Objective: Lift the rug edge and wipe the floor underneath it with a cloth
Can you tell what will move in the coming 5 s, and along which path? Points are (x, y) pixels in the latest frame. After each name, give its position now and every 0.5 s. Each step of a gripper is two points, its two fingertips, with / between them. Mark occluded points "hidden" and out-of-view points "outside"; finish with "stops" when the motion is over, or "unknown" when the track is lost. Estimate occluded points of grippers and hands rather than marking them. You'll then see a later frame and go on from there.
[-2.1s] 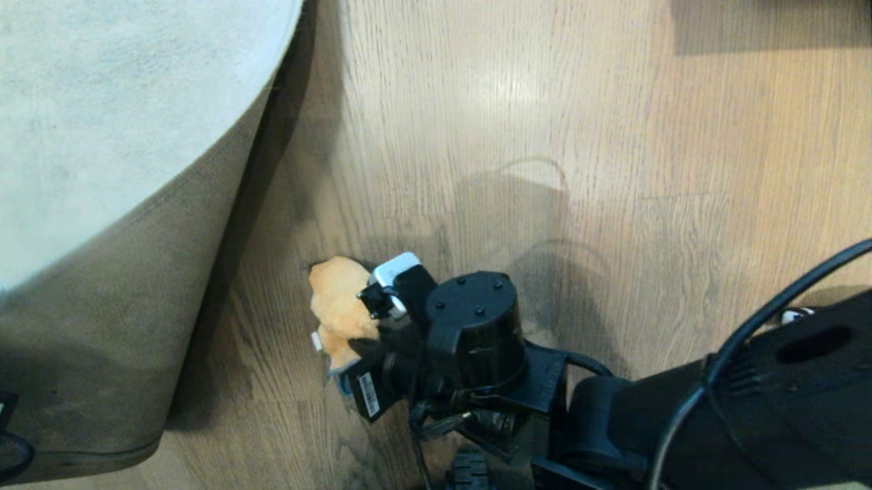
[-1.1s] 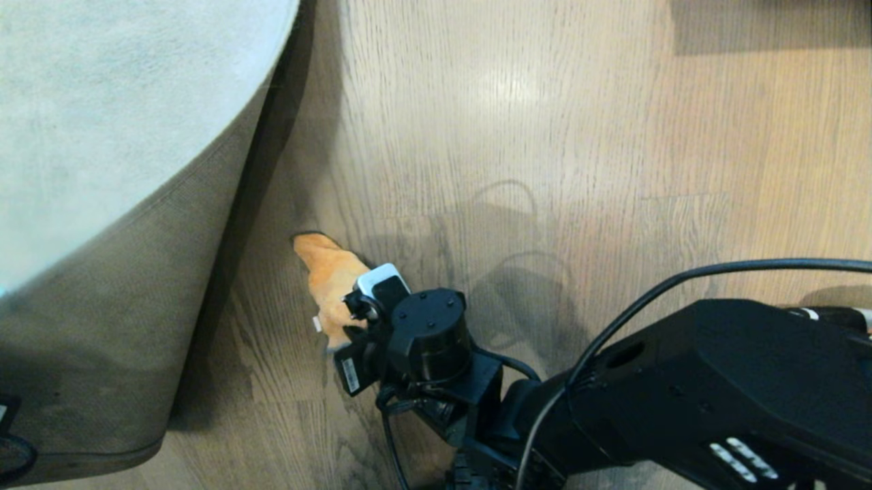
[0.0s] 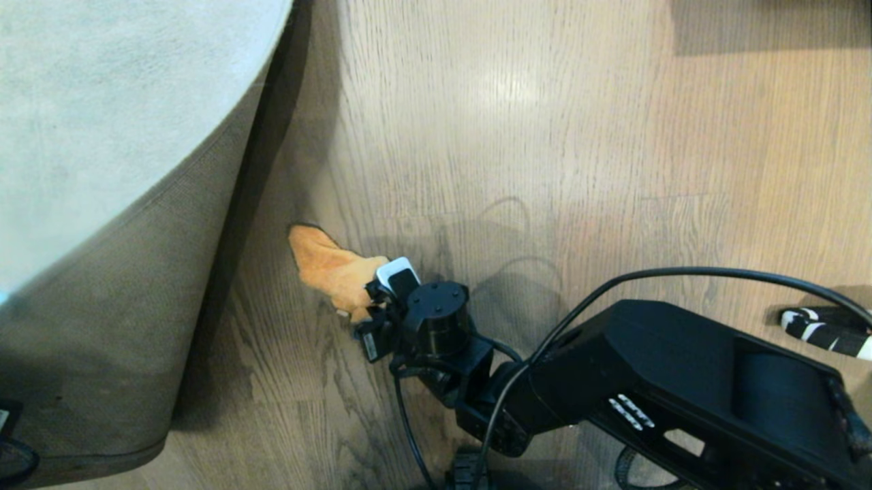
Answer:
orange cloth: (343, 274) (339, 248) (338, 221) (342, 193) (341, 207) (337, 258) (332, 260) (322, 233) (327, 180) (334, 175) (341, 253)
robot's left gripper: (1, 407)/(10, 409) (3, 412)/(12, 414) (5, 419)/(14, 421) (5, 421)/(14, 423) (5, 422)/(14, 423) (7, 424)/(17, 426) stops
robot's right gripper: (370, 296)/(375, 294) (387, 258)/(391, 256) (405, 217)/(410, 215) (416, 195)/(420, 194) (398, 250)/(402, 248) (352, 312)/(357, 309) (349, 302)/(354, 299) (366, 249)/(371, 247) (399, 201)/(403, 200) (401, 209)/(405, 208) (380, 299)/(384, 297)

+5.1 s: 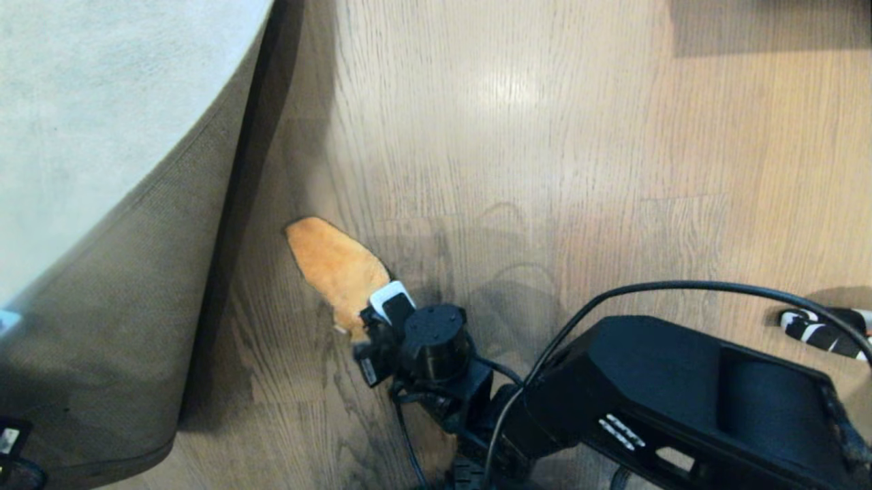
orange cloth: (343, 274) (339, 293) (332, 280) (324, 233) (328, 184) (336, 173) (344, 195) (358, 245) (381, 235) (477, 193) (577, 171)
robot's right gripper: (368, 319)/(373, 316) (352, 343)/(357, 339) (353, 317)/(358, 314) (380, 243)/(385, 242) (405, 199)/(409, 198) (407, 201)/(412, 200) (399, 247)/(403, 245) (395, 282)/(400, 280) (417, 260)/(422, 258) (494, 219)/(499, 217) (632, 184)/(638, 183)

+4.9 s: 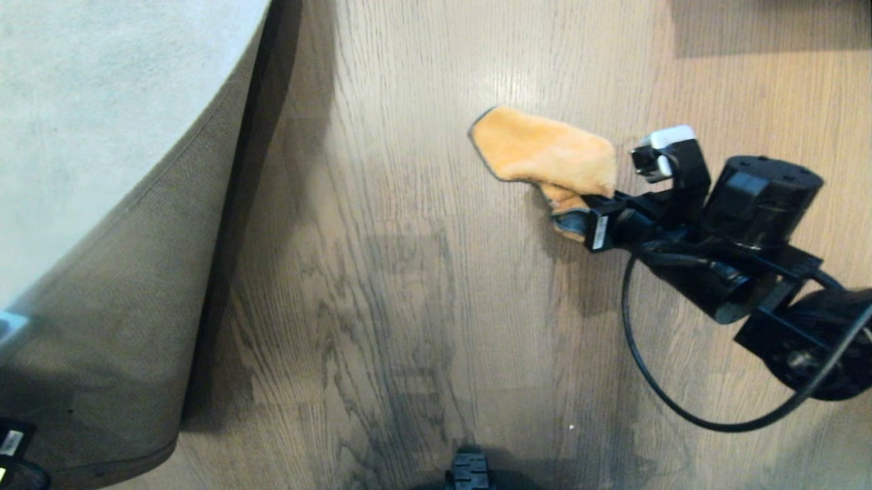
orange cloth: (548, 162) (659, 195) (770, 229) (823, 279) (828, 367) (817, 406) (815, 413) stops
light grey rug: (114, 218) (115, 217) (116, 217) (116, 216) (116, 216) (118, 215) (120, 214) (122, 213) (124, 211) (132, 208) (137, 206)
robot's left gripper: (11, 431)/(20, 433) (11, 429)/(20, 431) (10, 425)/(19, 427) (7, 418)/(17, 420) (8, 418)/(17, 420) (14, 416)/(23, 418) (19, 417)/(28, 419) (19, 417)/(28, 419) (31, 415)/(39, 417) (62, 409)/(71, 411) (92, 415)/(100, 416)
robot's right gripper: (592, 190)/(597, 189) (724, 204)/(731, 203) (855, 254)/(864, 254) outside outside outside stops

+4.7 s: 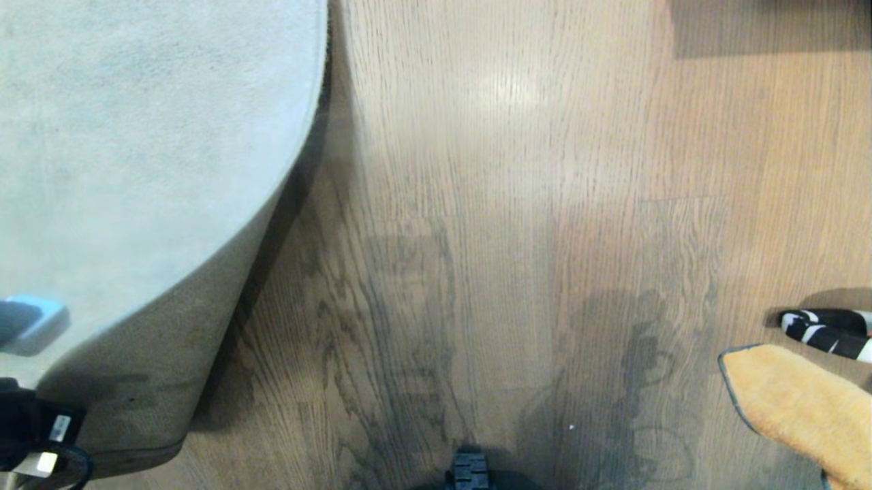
light grey rug: (136, 206) (138, 207) (138, 207) (138, 207) (137, 206) (137, 204) (144, 204) (164, 212) (179, 224) stops
robot's left gripper: (83, 406)/(91, 408) (92, 417)/(100, 418) (92, 417)/(100, 419) (92, 419)/(100, 421) (72, 419)/(129, 429) (64, 410)/(144, 423) (60, 404)/(149, 419) (63, 424)/(155, 441) (73, 433)/(163, 456) (76, 446)/(165, 473) (106, 476)/(144, 489)

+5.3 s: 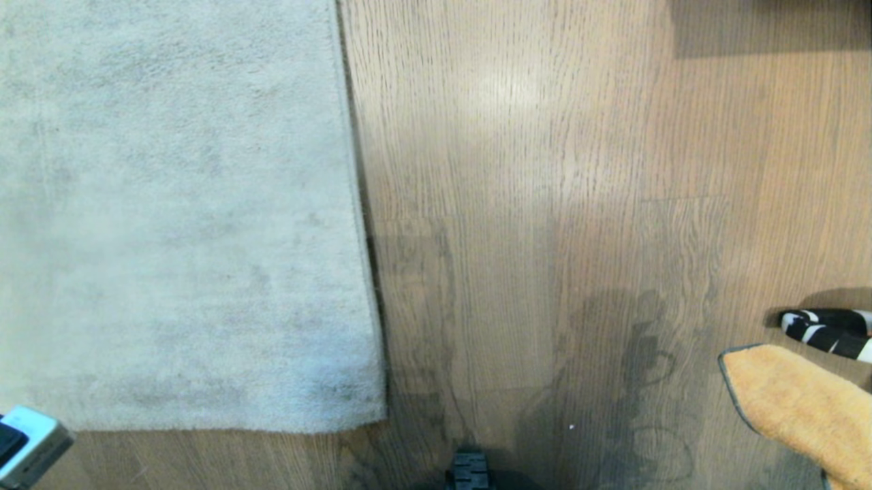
robot's left gripper: outside outside outside (281, 432)/(282, 434) (334, 427)/(335, 429) (315, 416)/(316, 418) (313, 404)/(314, 406) (335, 381)/(336, 383) (356, 373)/(356, 374) (331, 426)/(332, 428) (323, 458)/(324, 460)

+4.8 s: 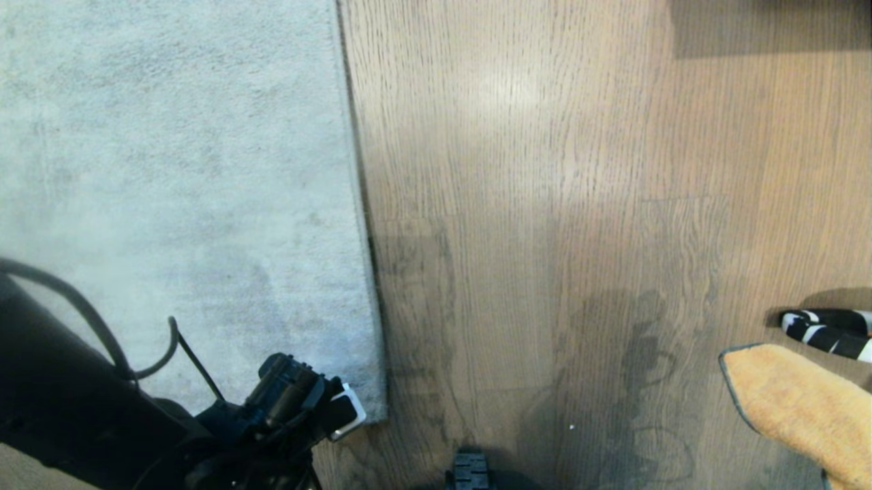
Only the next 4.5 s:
robot's left gripper: (315, 457)/(315, 459) (355, 417)/(356, 418) (357, 394)/(358, 395) (343, 361)/(344, 362) (230, 352)/(232, 353) (113, 401)/(116, 402) (67, 471)/(70, 471) outside outside outside

